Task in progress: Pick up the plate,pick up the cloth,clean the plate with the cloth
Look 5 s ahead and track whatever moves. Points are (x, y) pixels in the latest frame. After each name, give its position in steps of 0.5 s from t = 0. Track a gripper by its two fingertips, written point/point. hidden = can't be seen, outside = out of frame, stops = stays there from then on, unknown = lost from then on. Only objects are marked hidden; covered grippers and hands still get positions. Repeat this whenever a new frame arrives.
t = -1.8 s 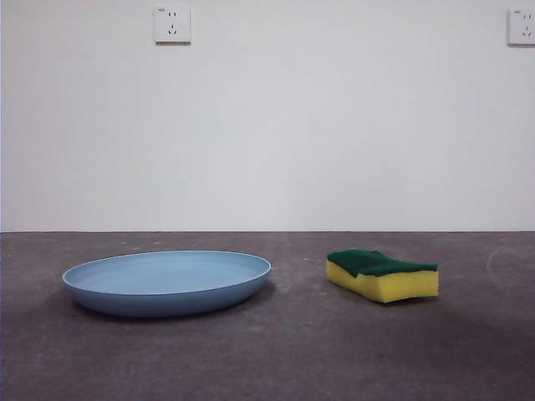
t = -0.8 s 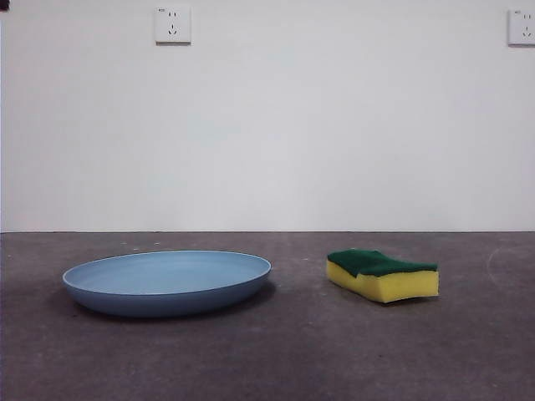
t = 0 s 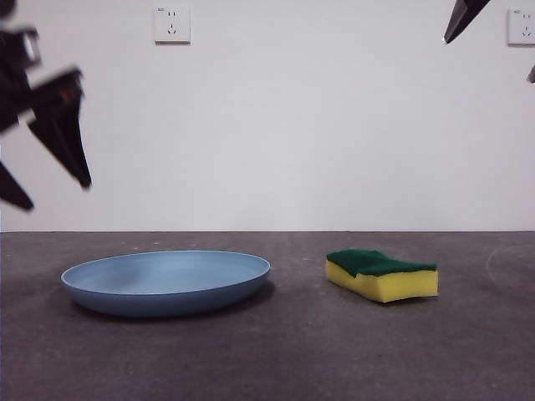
blue plate: (166, 283) (166, 283) (164, 272) (135, 148) (115, 82) (114, 82) (105, 98) (170, 126) (226, 132) (242, 134) (255, 122)
yellow and green sponge: (382, 276) (382, 276) (382, 276) (382, 276) (382, 276) (380, 277) (380, 259) (321, 144) (254, 103) (272, 130) (261, 117)
left gripper: (88, 186)/(31, 208) (100, 252)/(58, 260) (97, 257)/(75, 255) (57, 131)/(43, 130) (27, 67)/(14, 68) (24, 66)/(12, 68) (19, 77)/(7, 78) (88, 105)/(75, 105) (143, 110)/(130, 108) (155, 106)/(142, 103) (163, 98)/(151, 96)
right gripper: (446, 42)/(529, 81) (446, 42)/(529, 81) (434, 37)/(515, 81) (384, 124)/(454, 149) (351, 238)/(418, 245) (364, 268)/(399, 266) (375, 253)/(390, 247) (323, 135)/(335, 133) (262, 91)/(275, 92) (273, 124)/(287, 122) (266, 111)/(280, 111)

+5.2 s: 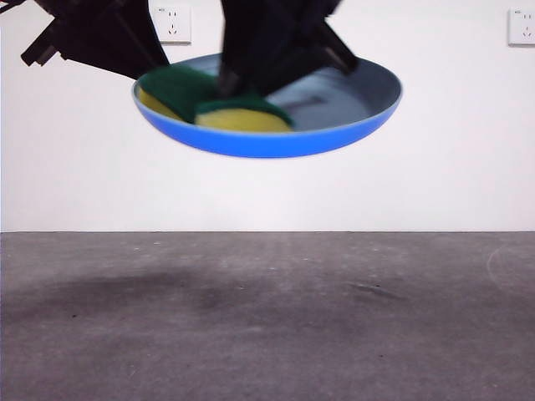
blue plate: (267, 104) (244, 126) (206, 213) (185, 268) (166, 284) stops
yellow and green sponge: (213, 103) (281, 86) (333, 19) hidden hidden (375, 141) (374, 272) (379, 278) stops
left gripper: (173, 86)/(160, 86) (151, 111)/(139, 110) (132, 175)/(121, 171) (119, 239)/(106, 235) (104, 248)/(68, 243) (91, 162)/(25, 154) (64, 69)/(0, 58) (54, 52)/(0, 42) (38, 11)/(0, 4) outside outside
right gripper: (227, 94)/(244, 97) (290, 76)/(304, 74) outside outside outside (371, 133)/(388, 130) (353, 256)/(396, 251) (343, 246)/(417, 242) outside (419, 34)/(423, 38) (439, 62)/(443, 68)

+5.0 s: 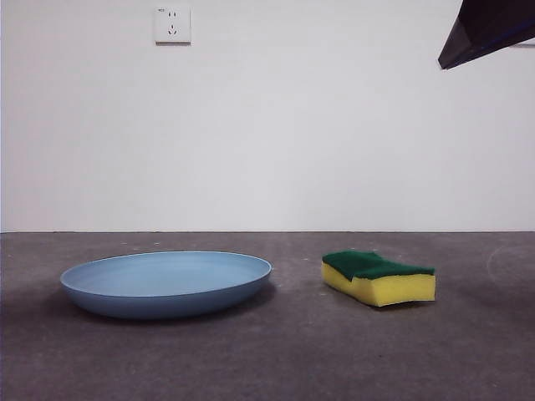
right gripper: (439, 62)/(443, 68) (439, 62)/(443, 68) (439, 62)/(443, 68) (439, 62)/(443, 68) (439, 62)/(443, 68) (439, 62)/(443, 68) (439, 62)/(443, 69) (446, 56)/(450, 63) (483, 21)/(487, 27) outside outside

